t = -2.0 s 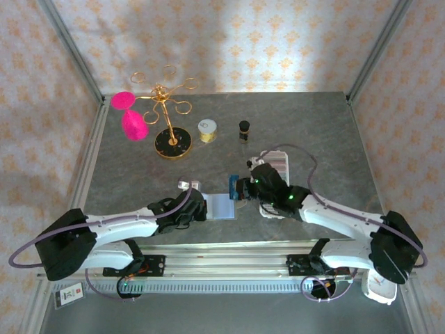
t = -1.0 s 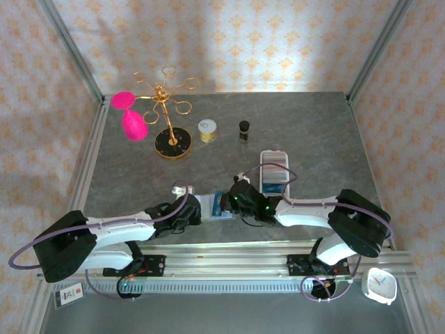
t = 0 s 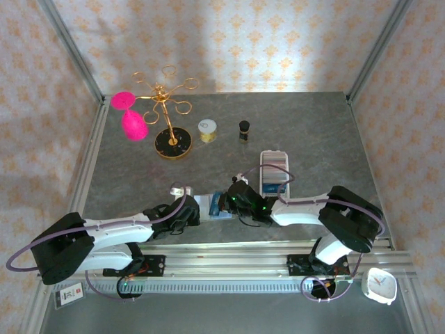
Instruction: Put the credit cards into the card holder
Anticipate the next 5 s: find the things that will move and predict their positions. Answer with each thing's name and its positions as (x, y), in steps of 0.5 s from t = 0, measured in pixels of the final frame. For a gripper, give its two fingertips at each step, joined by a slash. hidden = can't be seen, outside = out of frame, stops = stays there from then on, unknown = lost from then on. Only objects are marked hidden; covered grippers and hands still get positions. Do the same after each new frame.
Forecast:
blue credit card: (216, 204) (215, 205) (214, 207) (212, 208) (210, 210) (208, 210) (206, 210) stops
robot's left gripper: (196, 211)/(197, 211) (196, 211)/(196, 211) (196, 211)/(196, 211) (195, 212)/(195, 212) (192, 212)/(194, 212) (182, 211)/(191, 210) (183, 212)/(188, 211) (184, 212)/(188, 211) stops
robot's right gripper: (220, 200)/(220, 200) (221, 200)/(221, 200) (217, 202)/(217, 202) (216, 204)/(216, 204) (215, 206)/(215, 206) (214, 207)/(214, 207) (210, 206)/(211, 206) (207, 205)/(207, 205) (208, 204)/(213, 205) (213, 206)/(214, 206) (208, 204)/(210, 205)

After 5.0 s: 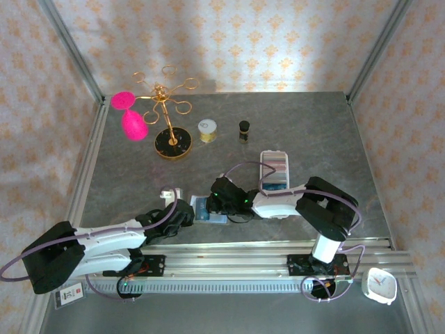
robot's right gripper: (208, 204)/(210, 205) (210, 205)/(211, 205) (207, 207)/(208, 207) (206, 207)/(207, 207) (205, 207)/(207, 208) (210, 204)/(216, 204) (219, 209)/(226, 210) (216, 210)/(223, 211) (215, 210)/(223, 211) (215, 210)/(221, 211) (218, 206)/(218, 206)

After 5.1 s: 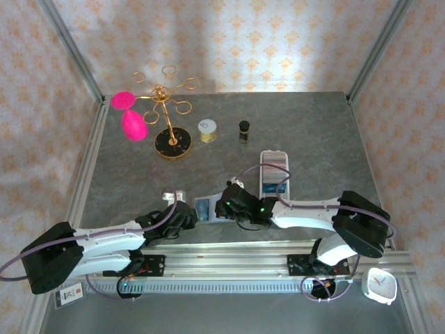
robot's left gripper: (190, 215)/(195, 214) (190, 216)/(195, 216) (184, 217)/(189, 216) (185, 207)/(197, 205) (186, 204)/(199, 202) (190, 205)/(203, 204) (191, 205)/(203, 204) (192, 206)/(204, 205) stops
robot's right gripper: (217, 206)/(218, 206) (208, 208)/(214, 209) (198, 205)/(207, 206) (231, 165)/(244, 157) (270, 191)/(277, 167) (273, 193)/(272, 172) (270, 187)/(268, 172) (271, 184)/(270, 173) (273, 189)/(271, 174) (274, 186)/(273, 177) (274, 184)/(274, 180)

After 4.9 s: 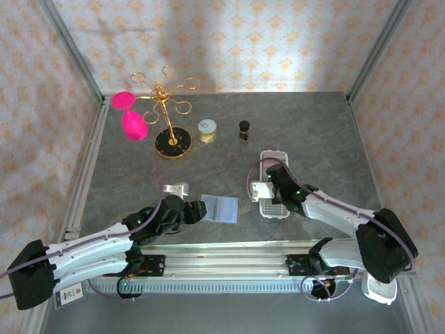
blue credit card: hidden hidden hidden hidden hidden (245, 172) (231, 199) (222, 207) (221, 206) (220, 205) (218, 208)
robot's right gripper: (274, 184)/(274, 180) (274, 183)/(274, 180) (274, 181)/(274, 179) (275, 181)/(275, 180) (276, 188)/(276, 188) (251, 161)/(251, 161) (236, 198)/(236, 198) (228, 204)/(228, 204) (227, 202)/(227, 202) (225, 203)/(226, 203) (223, 206)/(223, 206)

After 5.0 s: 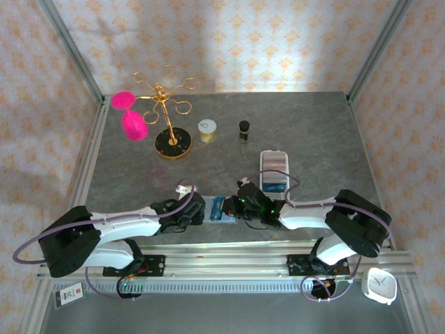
blue credit card: (218, 208) (216, 210) (214, 210) (212, 210) (210, 210) (207, 209) stops
robot's right gripper: (223, 206)/(223, 206) (222, 208)/(223, 208) (219, 208)/(220, 208) (219, 209)/(219, 209) (214, 207)/(214, 208) (212, 206)/(214, 207) (210, 206)/(211, 206) (209, 205)/(217, 207) (220, 209)/(230, 211) (218, 212)/(228, 214) (213, 211)/(223, 213)

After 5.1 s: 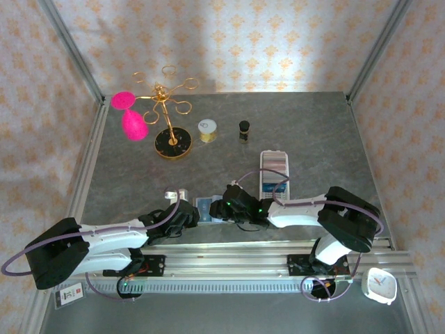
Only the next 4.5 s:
robot's right gripper: (212, 210)/(222, 212) (208, 207)/(217, 210) (206, 206)/(215, 209) (205, 206)/(214, 209) (221, 207)/(231, 209) (220, 210)/(232, 213) (210, 210)/(222, 213) (204, 209)/(216, 212) (199, 207)/(211, 211) (194, 205)/(205, 209)

